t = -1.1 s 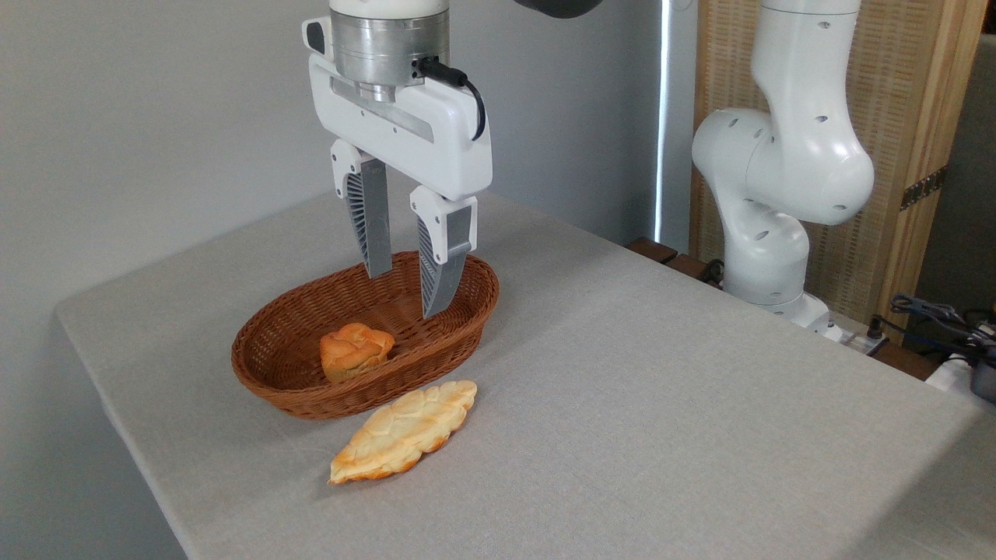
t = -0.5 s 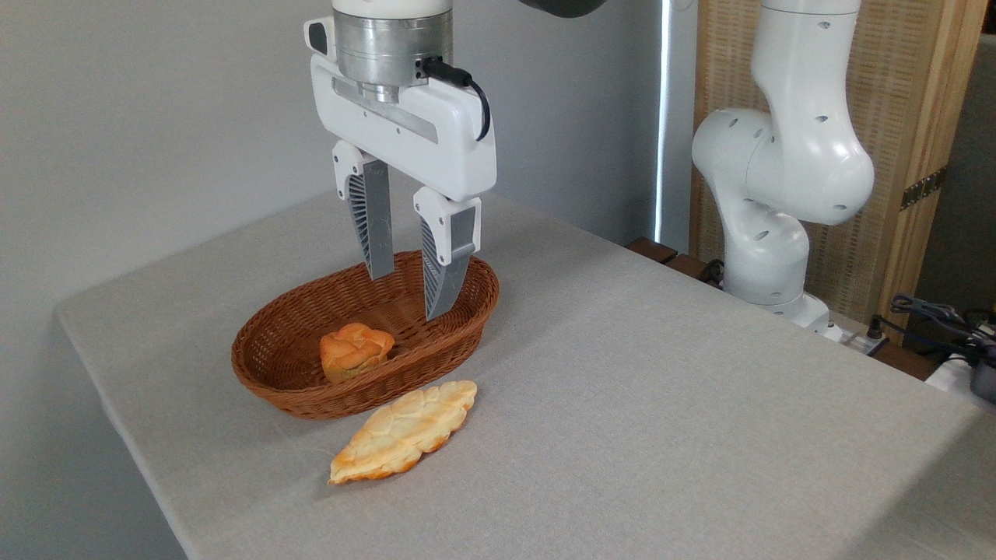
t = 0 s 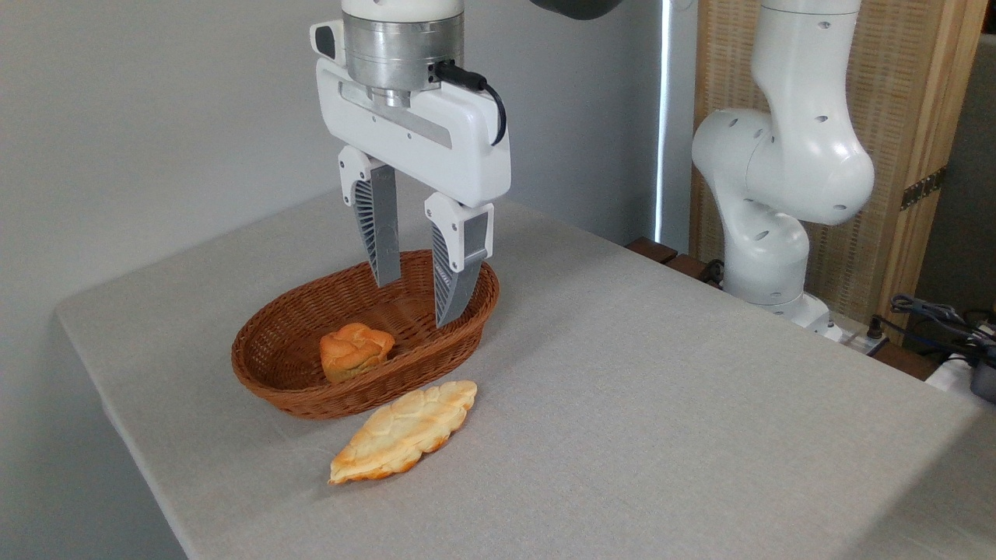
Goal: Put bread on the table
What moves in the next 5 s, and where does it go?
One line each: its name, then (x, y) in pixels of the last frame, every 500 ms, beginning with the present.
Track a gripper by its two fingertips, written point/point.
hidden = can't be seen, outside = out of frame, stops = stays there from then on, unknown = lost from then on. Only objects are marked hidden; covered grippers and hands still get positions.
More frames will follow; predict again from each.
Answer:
round orange bread roll: (356, 355) (356, 355) (356, 355) (356, 355) (357, 355) (358, 355) (359, 356) (359, 351) (359, 345) (340, 279) (411, 362)
robot gripper: (389, 283)/(447, 324) (374, 292)/(427, 334) (359, 301)/(406, 344) (340, 303)/(386, 344) (329, 306)/(373, 344) (334, 321)/(372, 355) (340, 336)/(371, 366) (344, 334)/(369, 358) (347, 328)/(367, 345) (328, 257)/(349, 274) (393, 323)/(419, 337)

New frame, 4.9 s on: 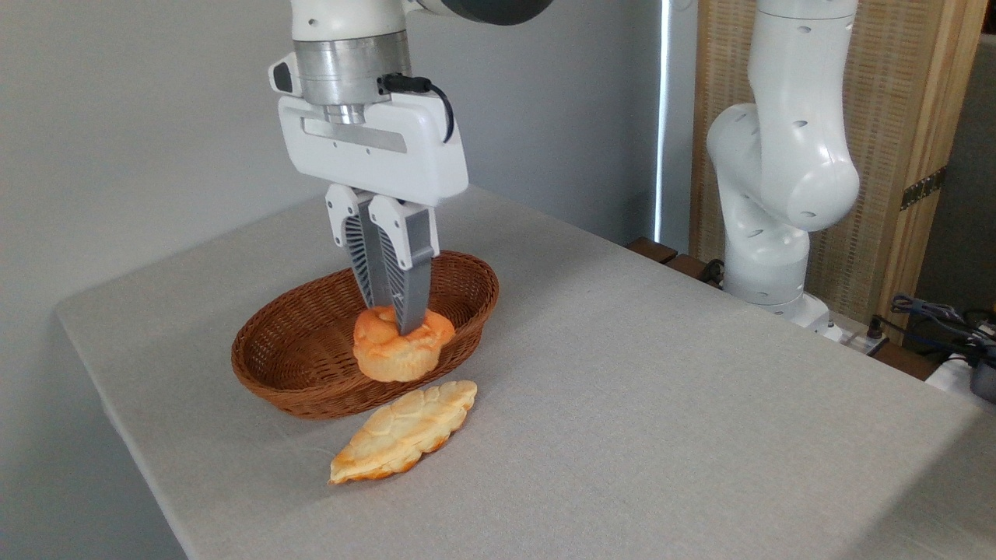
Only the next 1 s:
round orange bread roll: (400, 344) (456, 434) (527, 487)
robot gripper: (384, 319)/(408, 333) (426, 341)/(464, 355) (424, 339)/(468, 356)

